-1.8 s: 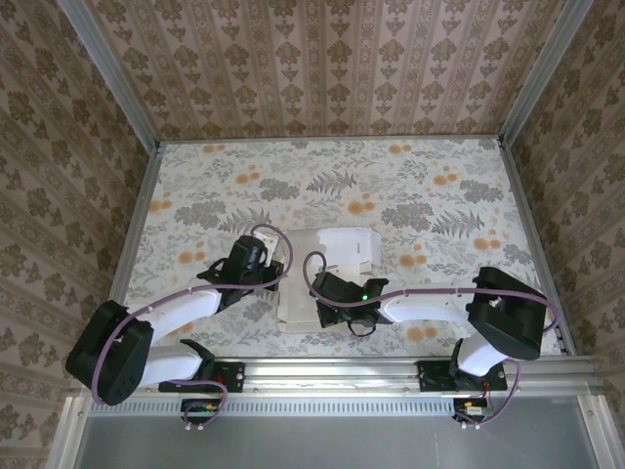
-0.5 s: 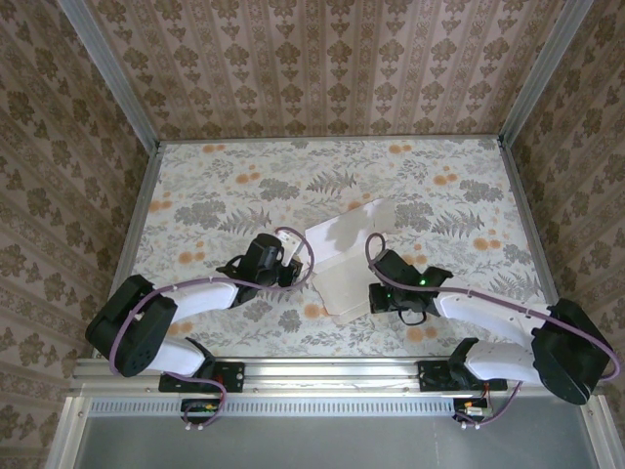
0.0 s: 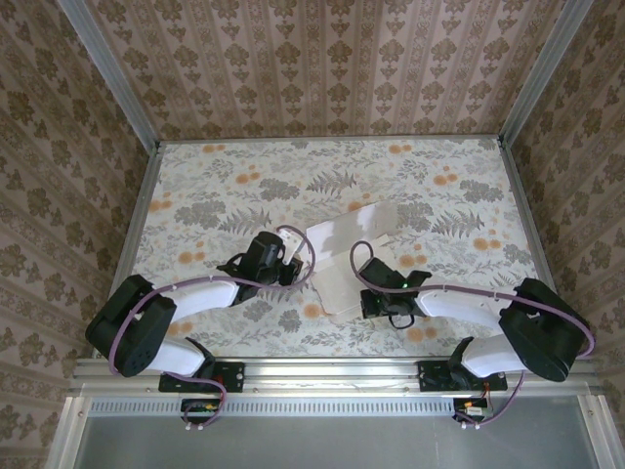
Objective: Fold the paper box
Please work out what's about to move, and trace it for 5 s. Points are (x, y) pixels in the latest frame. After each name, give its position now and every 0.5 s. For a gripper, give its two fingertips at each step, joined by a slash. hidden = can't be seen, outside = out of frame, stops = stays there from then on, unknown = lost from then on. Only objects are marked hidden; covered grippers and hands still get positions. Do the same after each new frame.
pink and white paper box: (355, 263) (345, 266) (342, 269) (342, 271) (341, 274) (341, 276) (339, 279) (341, 289) (342, 291) (341, 294) (341, 297)
robot's right gripper: (369, 305)/(370, 305) (343, 311)/(343, 311) (331, 314)/(332, 314) (328, 315)/(328, 314) (325, 315)/(326, 315) (321, 300)/(322, 300) (342, 236)/(346, 236) (339, 206)/(348, 205) (321, 225)/(331, 225) (312, 230)/(322, 229) (312, 234)/(323, 233)

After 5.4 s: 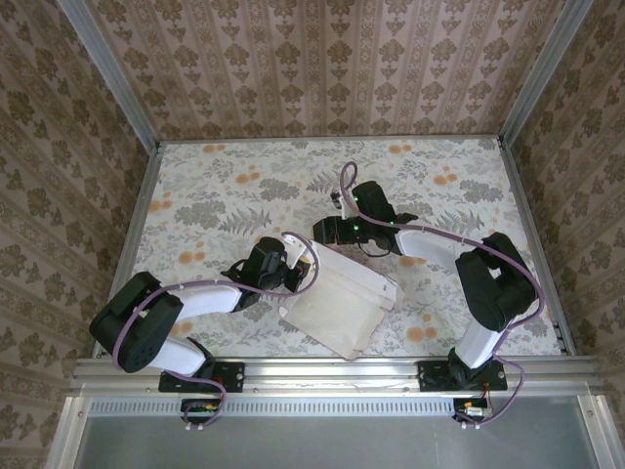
pink and white paper box: (340, 299) (337, 305) (336, 305) (336, 306) (337, 308) (336, 311) (338, 311) (341, 311) (344, 310) (343, 312) (339, 317)
robot's right gripper: (311, 234)/(323, 234) (312, 236)/(325, 236) (310, 236)/(325, 235) (310, 238)/(325, 236) (310, 236)/(325, 235) (311, 241)/(326, 239) (311, 240)/(326, 239) (314, 241)/(329, 241) (315, 238)/(330, 239) (314, 243)/(329, 244) (314, 248)/(330, 248)

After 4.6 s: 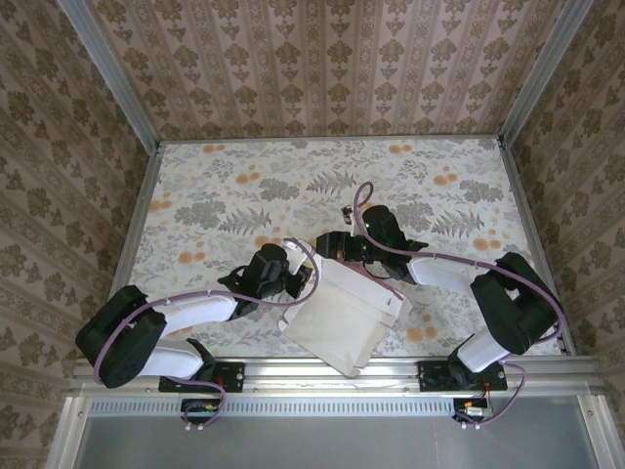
pink and white paper box: (343, 313) (338, 318) (337, 318) (332, 319) (331, 320) (331, 320) (331, 320) (333, 318) (335, 315) (337, 310) (336, 308)
robot's left gripper: (310, 267)/(310, 267) (312, 267)/(312, 267) (316, 270)/(316, 270) (317, 272)/(317, 272) (313, 270)/(316, 273) (292, 261)/(302, 267) (295, 272)/(305, 278) (314, 266)/(322, 274) (323, 260)/(328, 265) (328, 259)/(329, 260) (329, 257)/(329, 257)

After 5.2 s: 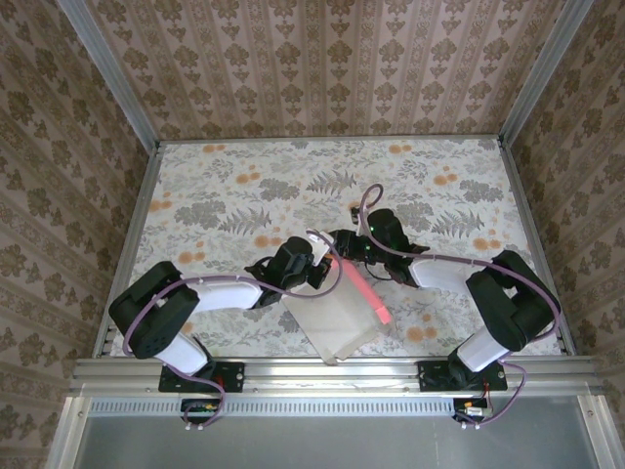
pink and white paper box: (336, 307) (339, 292) (327, 289) (321, 288) stops
robot's left gripper: (328, 256)/(328, 256) (313, 249)/(313, 249) (289, 256)/(289, 256) (273, 256)/(283, 259) (294, 283)/(304, 289) (311, 296)/(321, 304) (316, 297)/(326, 303) (320, 297)/(330, 303) (315, 291)/(343, 309) (314, 301)/(341, 318) (315, 302)/(343, 317)
robot's right gripper: (322, 241)/(332, 244) (321, 233)/(338, 237) (350, 236)/(371, 237) (377, 256)/(397, 255) (382, 269)/(398, 270) (377, 279)/(390, 283) (367, 280)/(382, 289) (355, 276)/(375, 287) (343, 274)/(365, 284) (344, 271)/(366, 281) (348, 265)/(371, 276)

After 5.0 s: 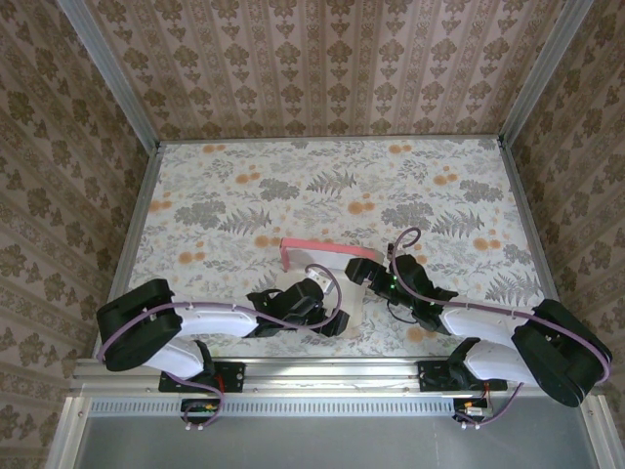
robot's right gripper: (349, 265)/(371, 276) (352, 265)/(375, 277) (349, 263)/(372, 274) (341, 261)/(362, 270) (353, 263)/(376, 272) (381, 249)/(405, 253) (377, 256)/(397, 256) (375, 250)/(382, 250) (370, 252)/(372, 252) (365, 256)/(367, 256) (366, 260)/(367, 260)

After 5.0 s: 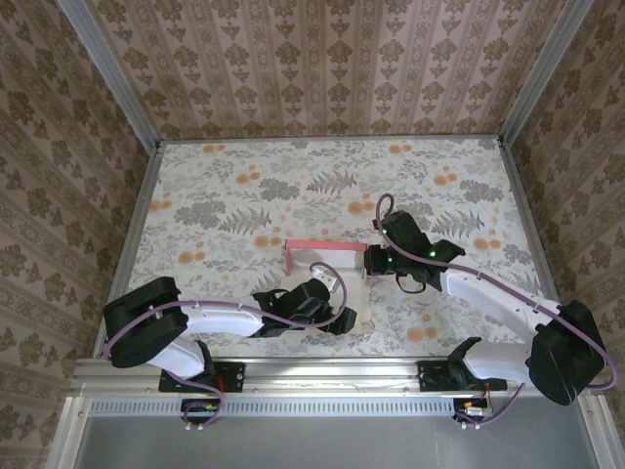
pink and white paper box: (327, 285) (319, 290) (306, 296) (296, 301) stops
robot's left gripper: (323, 302)/(351, 315) (311, 259)/(340, 270) (280, 244)/(305, 251) (291, 238)/(311, 244) (296, 237)/(314, 243) (298, 235)/(315, 240) stops
robot's right gripper: (366, 260)/(367, 260) (355, 255)/(355, 255) (322, 253)/(322, 253) (320, 254)/(321, 254) (320, 255)/(320, 254) (319, 256)/(319, 256) (317, 258)/(321, 255) (328, 254)/(342, 246) (335, 256)/(363, 243) (333, 257)/(352, 246) (322, 261)/(336, 252)

